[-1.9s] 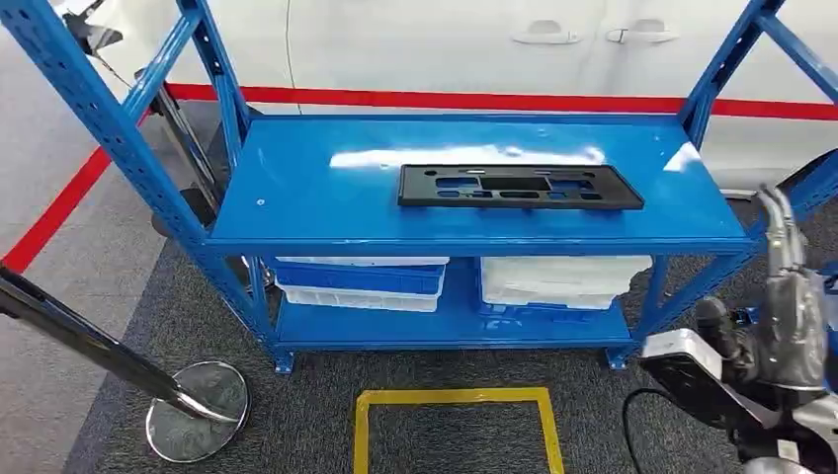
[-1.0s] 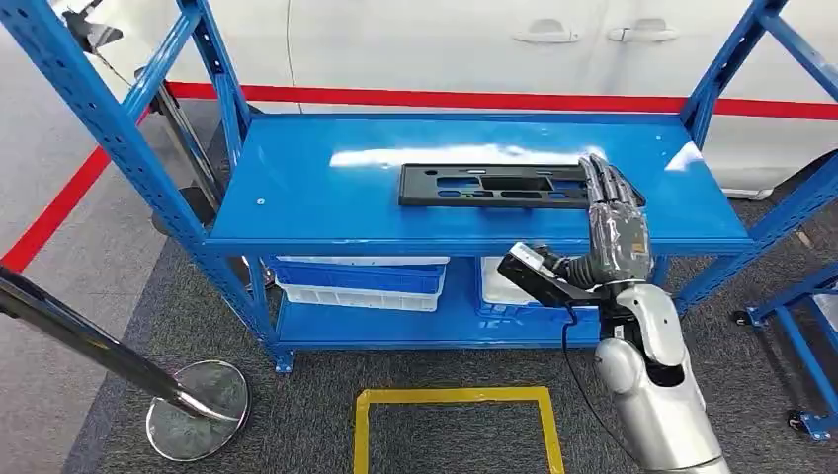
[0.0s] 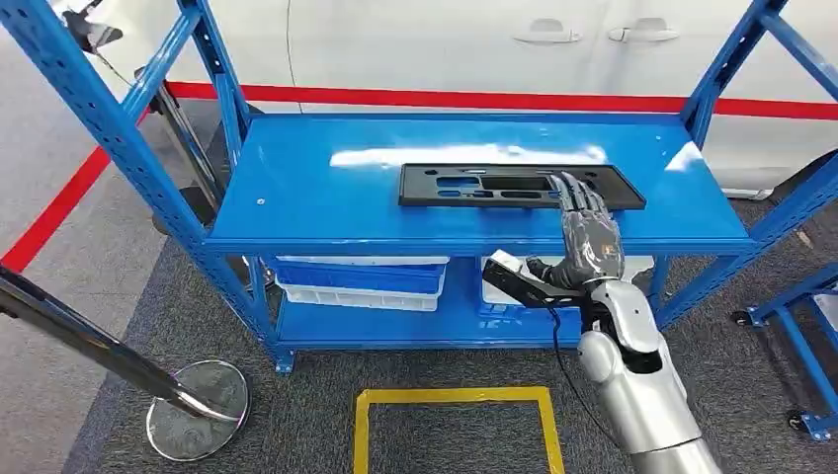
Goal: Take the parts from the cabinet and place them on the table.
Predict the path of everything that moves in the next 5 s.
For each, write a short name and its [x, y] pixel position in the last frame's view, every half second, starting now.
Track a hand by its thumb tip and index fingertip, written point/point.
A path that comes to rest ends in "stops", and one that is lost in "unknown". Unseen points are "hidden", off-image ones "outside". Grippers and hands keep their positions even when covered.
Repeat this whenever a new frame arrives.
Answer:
black license plate holder: [519, 186] [519, 186] [519, 186] [511, 186] [513, 197] [508, 209] [501, 224] [506, 241] [512, 253] [520, 258] [541, 268]
right robot hand: [530, 263]/[550, 175] [495, 267]/[507, 183] [486, 268]/[495, 182] [481, 270]/[491, 183] [475, 276]/[482, 192] [471, 281]/[477, 200] [471, 284]/[477, 205] [470, 286]/[473, 209] [471, 285]/[474, 219] [476, 281]/[479, 237] [499, 291]/[499, 251]

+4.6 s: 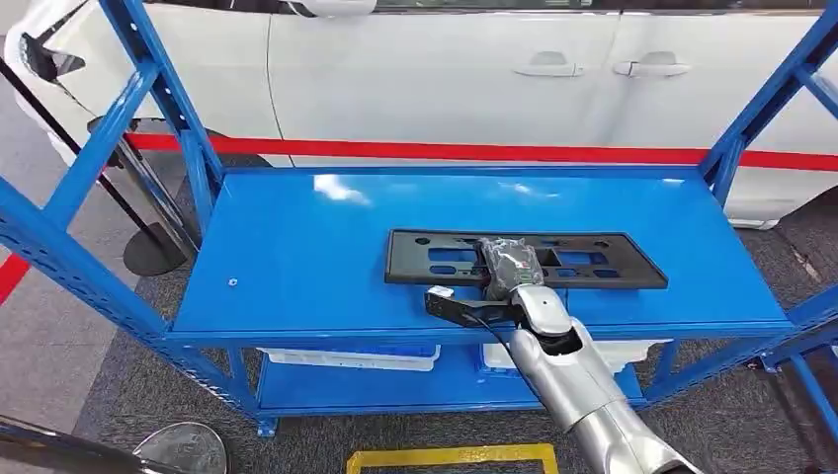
black license plate holder: [521, 259] [546, 270] [550, 259] [526, 204] [529, 212] [529, 212] [499, 226] [479, 236] [481, 241] [481, 259] [448, 241]
right robot hand: [477, 280]/[481, 241] [504, 293]/[504, 254] [511, 274]/[512, 240] [516, 244]/[500, 183] [519, 241]/[507, 182] [520, 242]/[505, 182] [493, 258]/[466, 196] [475, 268]/[441, 208] [477, 273]/[442, 213] [477, 292]/[439, 237] [452, 270]/[414, 210]

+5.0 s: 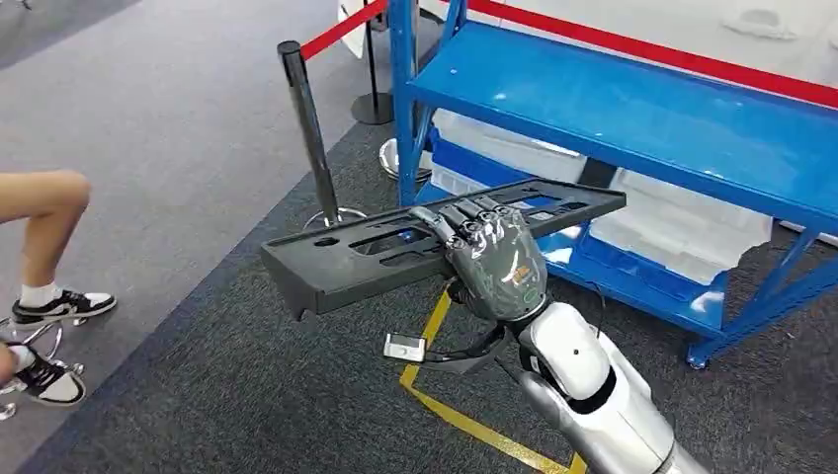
black license plate holder: [448, 241] [435, 240] [422, 238] [414, 237] [411, 235] [406, 235] [404, 234] [401, 223] [378, 201] [366, 193] [360, 186]
right robot hand: [452, 270]/[414, 210] [441, 267]/[402, 206] [431, 264]/[390, 203] [425, 264]/[384, 204] [422, 263]/[380, 200] [418, 263]/[377, 201] [417, 261]/[374, 200] [413, 253]/[370, 190] [398, 234]/[350, 162] [390, 226]/[341, 151] [385, 219]/[337, 141]

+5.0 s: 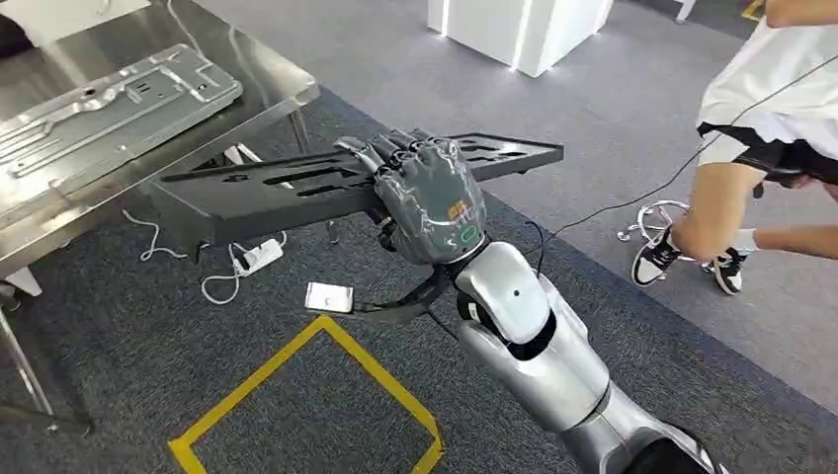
black license plate holder: [360, 186] [355, 179] [355, 177] [361, 177] [367, 178] [367, 176] [392, 162] [457, 122] [479, 120] [482, 140] [484, 156]
right robot hand: [385, 219]/[337, 141] [380, 213]/[331, 136] [377, 211]/[329, 134] [379, 211]/[332, 136] [380, 212]/[335, 138] [378, 212]/[332, 141] [389, 193]/[348, 126] [422, 147]/[390, 86] [437, 144]/[407, 84] [437, 164]/[411, 110] [439, 179]/[416, 125]

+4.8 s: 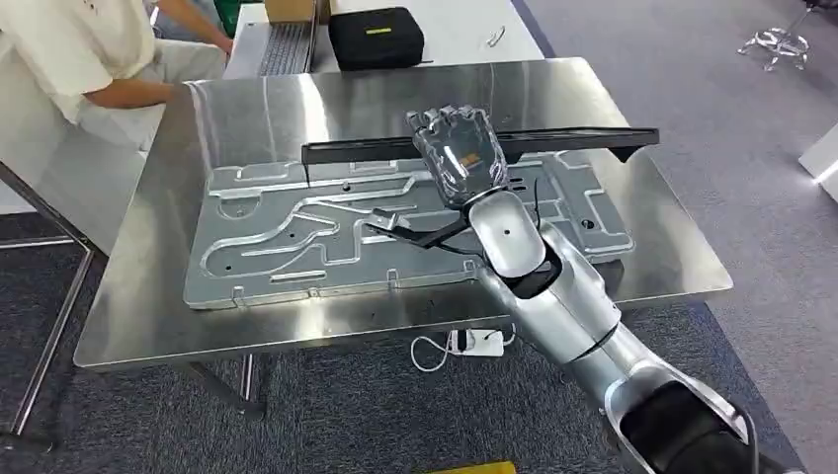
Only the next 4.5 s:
black license plate holder: [478, 145] [492, 172] [481, 221] [474, 233] [476, 234] [478, 234] [448, 219] [457, 195] [448, 166] [441, 143]
right robot hand: [433, 169]/[409, 115] [448, 194]/[428, 140] [422, 251]/[412, 177] [389, 268]/[405, 191] [379, 254]/[397, 171] [368, 236]/[389, 147] [357, 245]/[372, 145] [356, 255]/[365, 157] [355, 270]/[364, 175] [354, 282]/[363, 189]

